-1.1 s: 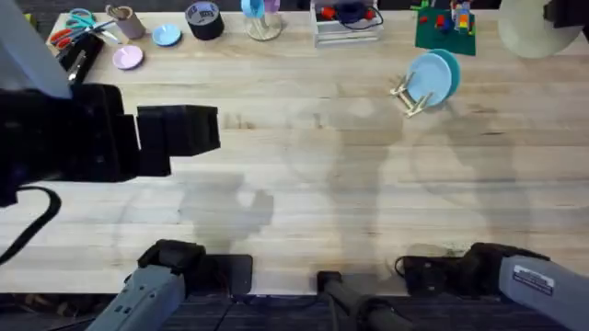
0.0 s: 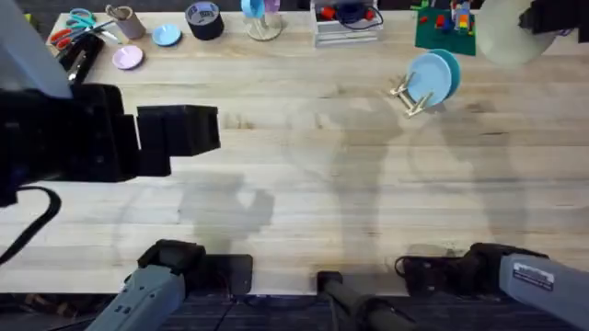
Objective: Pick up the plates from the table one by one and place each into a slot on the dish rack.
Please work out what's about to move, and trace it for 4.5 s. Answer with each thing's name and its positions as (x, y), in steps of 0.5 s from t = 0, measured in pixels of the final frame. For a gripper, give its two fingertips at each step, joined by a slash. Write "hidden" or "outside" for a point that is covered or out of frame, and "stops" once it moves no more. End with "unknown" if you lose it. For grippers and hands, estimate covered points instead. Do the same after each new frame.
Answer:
cream plate: (515, 28) (499, 35) (482, 44) (457, 64) (447, 69) (436, 70) (429, 72) (426, 75) (420, 84) (419, 85)
robot's right gripper: (528, 18)/(528, 18) (508, 29)/(508, 29) (491, 40)/(491, 40) (465, 61)/(465, 61) (453, 66)/(453, 66) (443, 66)/(443, 66) (434, 68)/(434, 68) (434, 67)/(434, 67) (431, 68)/(435, 66) (434, 63)/(442, 59)

